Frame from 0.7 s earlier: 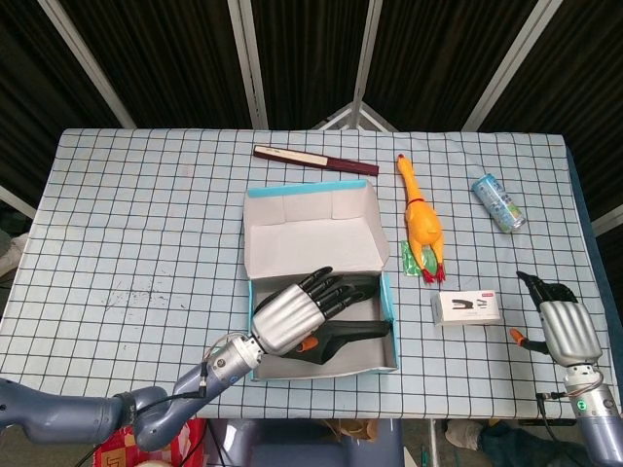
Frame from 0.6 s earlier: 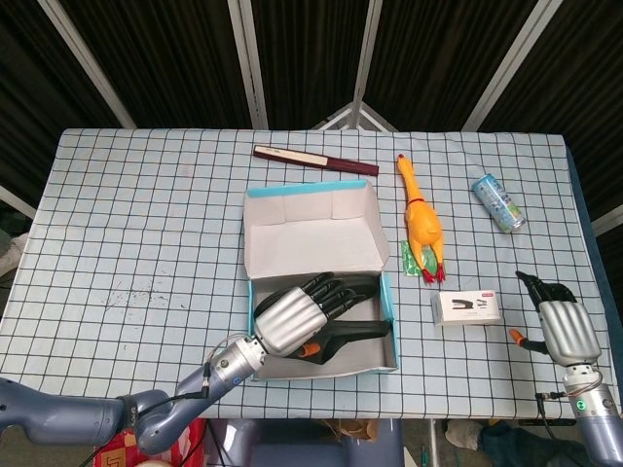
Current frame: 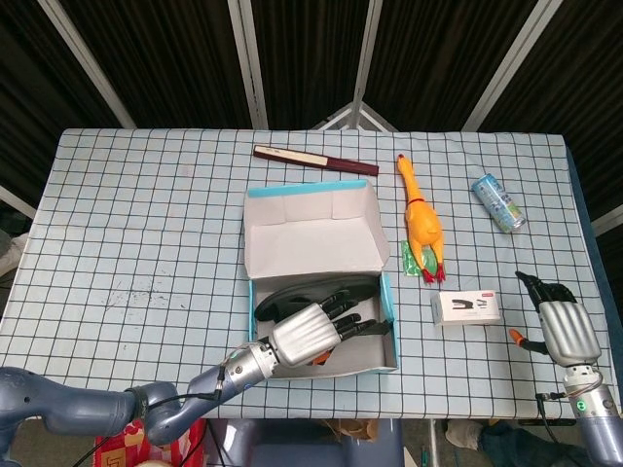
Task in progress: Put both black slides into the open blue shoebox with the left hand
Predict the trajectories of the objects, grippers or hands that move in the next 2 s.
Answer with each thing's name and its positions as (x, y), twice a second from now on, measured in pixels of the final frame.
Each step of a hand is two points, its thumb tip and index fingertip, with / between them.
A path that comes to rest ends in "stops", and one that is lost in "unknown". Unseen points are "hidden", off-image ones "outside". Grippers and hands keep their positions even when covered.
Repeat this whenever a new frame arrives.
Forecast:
black slide sandal: (322, 340) (318, 340) (310, 332) stops
left robot hand: (314, 363)/(376, 322) (314, 368)/(384, 332) (305, 357)/(373, 325) (273, 333)/(314, 305) (158, 326)/(171, 280)

